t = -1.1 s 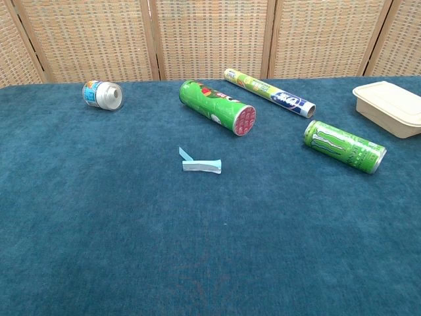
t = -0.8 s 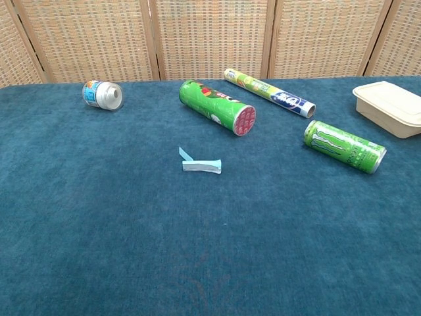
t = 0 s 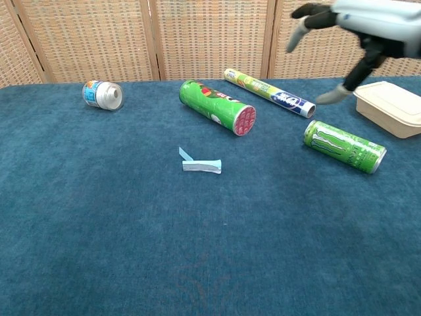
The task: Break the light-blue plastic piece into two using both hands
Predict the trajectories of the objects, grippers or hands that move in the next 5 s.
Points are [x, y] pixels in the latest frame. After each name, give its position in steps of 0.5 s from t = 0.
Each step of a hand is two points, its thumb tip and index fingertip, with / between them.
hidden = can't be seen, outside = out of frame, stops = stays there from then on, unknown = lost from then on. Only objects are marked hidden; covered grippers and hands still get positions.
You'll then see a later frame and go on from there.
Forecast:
thick light-blue piece: [202, 166] [202, 166] [202, 166] [202, 166] [202, 166] [201, 167] [198, 164] [196, 146] [200, 133] [205, 129] [210, 128]
thin light-blue strip: [186, 155] [186, 155] [186, 155] [186, 155] [186, 155] [185, 155] [179, 155] [174, 138] [176, 124] [181, 119] [186, 119]
left robot hand: outside outside outside outside outside outside outside [20, 22]/[32, 0] [72, 77]/[86, 52] [136, 118]/[147, 99] [160, 118]/[166, 105]
right robot hand: [317, 101]/[289, 51] [219, 145]/[207, 120] [213, 161]/[207, 143] [214, 168]/[209, 152] [215, 172]/[211, 158] [214, 171]/[213, 161] [211, 165]/[210, 159] [211, 146]/[209, 139] [215, 131]/[213, 125] [220, 127]/[218, 120] [225, 126]/[222, 120]

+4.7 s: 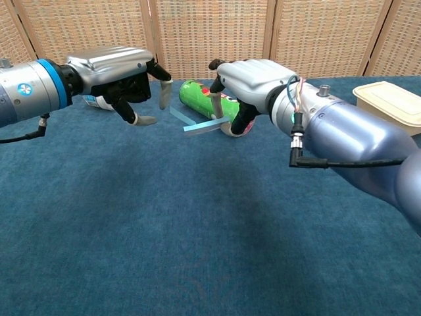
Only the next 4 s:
thick light-blue piece: [207, 126] [212, 129] [207, 127] [208, 126] [210, 126] [221, 127] [241, 134] [250, 148] [251, 158]
thin light-blue strip: [183, 117] [188, 121] [183, 117] [185, 116] [186, 115] [174, 115] [130, 122] [92, 136] [92, 153]
left robot hand: [155, 121]/[163, 108] [162, 115]/[168, 103] [171, 120]/[176, 107] [179, 118]/[181, 109] [185, 116]/[186, 110] [172, 116]/[172, 111] [125, 123]/[125, 115] [61, 100]/[57, 80] [12, 40]/[0, 0]
right robot hand: [222, 125]/[220, 118] [228, 127]/[224, 120] [223, 126]/[220, 119] [224, 125]/[221, 118] [226, 124]/[223, 118] [237, 126]/[234, 119] [256, 132]/[252, 125] [282, 133]/[273, 103] [320, 118]/[300, 43]

